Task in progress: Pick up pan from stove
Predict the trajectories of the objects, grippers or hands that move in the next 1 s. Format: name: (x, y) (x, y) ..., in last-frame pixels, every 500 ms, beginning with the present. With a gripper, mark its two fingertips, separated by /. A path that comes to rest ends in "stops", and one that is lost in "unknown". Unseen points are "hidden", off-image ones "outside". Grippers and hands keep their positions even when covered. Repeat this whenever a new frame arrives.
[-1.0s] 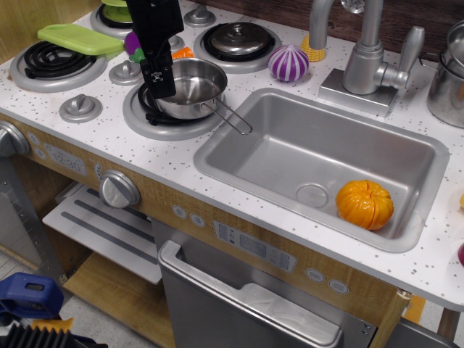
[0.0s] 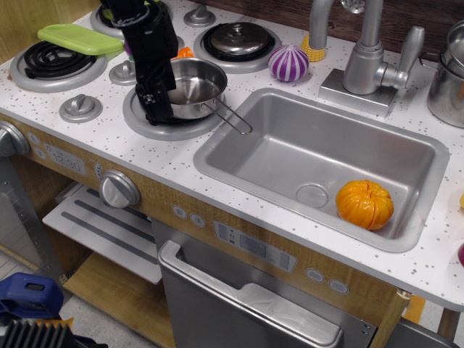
small steel pan: (190, 90) (182, 88) (167, 87)
black robot gripper: (162, 120)/(170, 89) (167, 121)/(170, 98) (169, 120)/(170, 111)

